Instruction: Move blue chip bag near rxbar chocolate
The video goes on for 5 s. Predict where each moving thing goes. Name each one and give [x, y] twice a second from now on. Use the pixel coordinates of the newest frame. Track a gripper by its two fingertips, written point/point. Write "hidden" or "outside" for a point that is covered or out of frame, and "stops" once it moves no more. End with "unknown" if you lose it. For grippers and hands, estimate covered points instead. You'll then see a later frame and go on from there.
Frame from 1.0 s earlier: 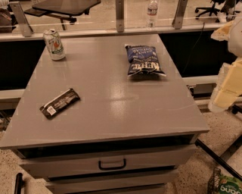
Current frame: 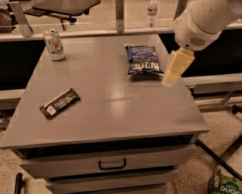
blue chip bag: [144, 61] [144, 61] [144, 61] [144, 60] [143, 58] [143, 57] [136, 58] [123, 58] [106, 62] [92, 69] [84, 76]
robot gripper: [166, 84]/[171, 25] [152, 80]/[161, 33] [147, 79]/[158, 45] [148, 75]/[155, 54] [149, 70]/[152, 61] [148, 67]/[149, 61] [142, 64]/[144, 59] [132, 64]/[134, 59] [118, 68]/[119, 63] [107, 74]/[108, 68] [101, 79]/[101, 73]

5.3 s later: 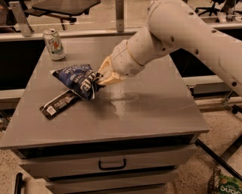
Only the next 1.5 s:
blue chip bag: [79, 81] [80, 83] [82, 86] [83, 88]
robot gripper: [97, 83]/[97, 76] [107, 92]/[101, 67] [118, 102]/[106, 59] [124, 108]/[109, 53]

